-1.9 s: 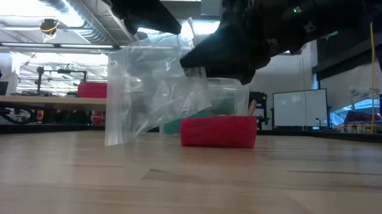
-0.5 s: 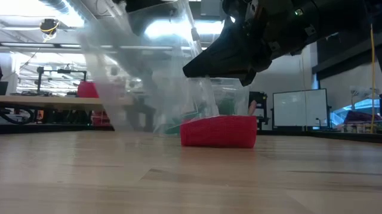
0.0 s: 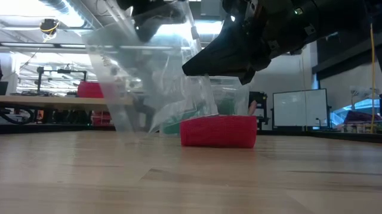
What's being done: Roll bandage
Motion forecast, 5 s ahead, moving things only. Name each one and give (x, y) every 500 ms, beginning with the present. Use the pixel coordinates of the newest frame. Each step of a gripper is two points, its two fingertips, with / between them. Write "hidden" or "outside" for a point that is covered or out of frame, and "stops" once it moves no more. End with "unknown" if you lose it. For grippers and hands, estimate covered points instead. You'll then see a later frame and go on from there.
robot's left gripper: (187, 20)/(185, 0) (188, 24)/(188, 13) (193, 9)/(193, 9) (193, 10)/(193, 10) (194, 9)/(194, 8) (194, 8)/(194, 8) (197, 3)/(197, 3) (197, 3)/(197, 3) (198, 0)/(198, 0) (198, 0)/(198, 0) (191, 4)/(191, 4)
robot's right gripper: (186, 73)/(186, 73) (186, 72)/(186, 72) (195, 50)/(196, 56) (203, 27)/(205, 41) (193, 14)/(195, 22) (193, 20)/(193, 20) (194, 20)/(194, 24) (195, 25)/(195, 26) (201, 39)/(201, 42) (213, 79)/(213, 80) (210, 62)/(210, 65)

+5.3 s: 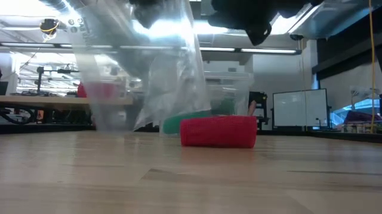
clear plastic zipper bag: (140, 61) (143, 58) (139, 57) (146, 59) (155, 62) (143, 62) (135, 76) (153, 125) (162, 152) (154, 158) (140, 161)
robot's left gripper: outside outside outside outside outside outside (167, 48)/(162, 36) (170, 130)/(166, 127) (178, 128)/(177, 127) (197, 131)/(195, 128) (213, 170)/(212, 176)
robot's right gripper: (213, 12)/(210, 26) (200, 15)/(198, 32) (197, 20)/(197, 35) (194, 29)/(196, 40) (196, 58)/(197, 63) (197, 73)/(197, 73) (198, 76)/(197, 74) (201, 73)/(196, 62) (298, 131)/(275, 125) (269, 149)/(260, 144) (250, 162)/(244, 156)

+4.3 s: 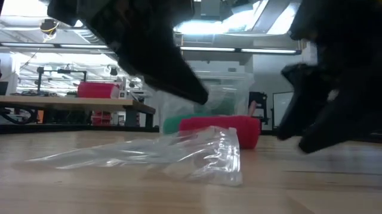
clear plastic zipper bag: (160, 156) (146, 159) (131, 162) (130, 142) (149, 86) (168, 30) (176, 6) (175, 5) (176, 6) (180, 10) (188, 15)
robot's left gripper: (204, 104)/(204, 101) (205, 159)/(202, 162) (212, 174)/(212, 175) (195, 109)/(195, 109) (220, 63)/(220, 63) outside outside outside outside outside outside
robot's right gripper: (296, 146)/(277, 135) (253, 162)/(246, 157) (251, 163)/(245, 157) (278, 154)/(263, 151) (247, 98)/(237, 102) (257, 21)/(248, 35) outside outside outside outside outside

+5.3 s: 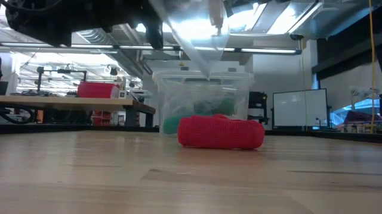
clear plastic zipper bag: (194, 18) (200, 1) (209, 1) (209, 2) (209, 2) (204, 1) (207, 1) (223, 1) (244, 2) (254, 3) (253, 3)
robot's left gripper: outside outside outside outside outside outside outside outside (167, 28)/(167, 28) (202, 1)/(202, 1) outside

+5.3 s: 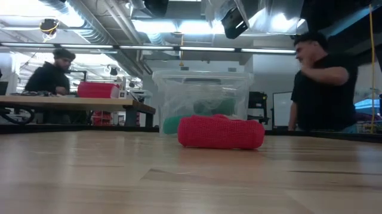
clear plastic zipper bag: (252, 3) (251, 3) (251, 3) (246, 3) (237, 8) (231, 16) (225, 20) (237, 48) (232, 54) (221, 54) (210, 55)
robot's left gripper: outside outside outside outside outside outside (166, 3)/(166, 2) (178, 26)/(178, 26) (171, 19)/(171, 19) (171, 34)/(171, 34) (169, 44)/(169, 44)
robot's right gripper: outside outside outside outside outside outside (201, 28)/(201, 28) (201, 28)/(201, 31) (195, 7)/(194, 14) outside outside

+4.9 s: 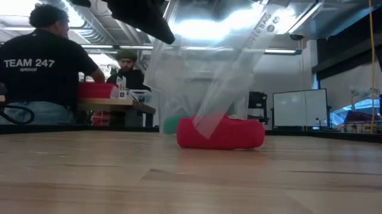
clear plastic zipper bag: (212, 53) (204, 60) (195, 67) (185, 73) (168, 75) (155, 77) (150, 78) (151, 78) (141, 77) (153, 80) (162, 86)
robot's left gripper: (172, 42)/(172, 42) (170, 43)/(170, 44) (167, 38)/(167, 38) (169, 38)/(169, 38) (168, 31)/(168, 31) (168, 33)/(168, 33) (166, 32)/(166, 32) (167, 31)/(167, 31) (168, 30)/(167, 30) (168, 18)/(168, 18) (134, 46)/(134, 46)
robot's right gripper: outside/(176, 3) outside/(172, 3) (215, 32)/(211, 48) outside/(183, 3) (187, 25)/(189, 44) (172, 12)/(177, 31) (170, 17)/(174, 36) (170, 31)/(175, 46) (167, 31)/(169, 43) (175, 61)/(176, 61) (184, 68)/(185, 68)

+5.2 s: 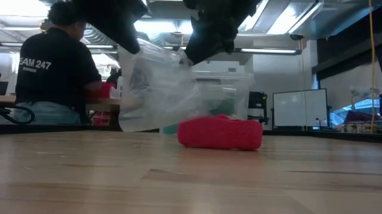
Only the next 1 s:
clear plastic zipper bag: (161, 89) (137, 98) (122, 104)
robot's left gripper: (128, 48)/(128, 48) (136, 35)/(136, 35) (139, 57)/(139, 57)
robot's right gripper: (185, 70)/(185, 70) (161, 97)/(161, 97) (156, 113)/(160, 116)

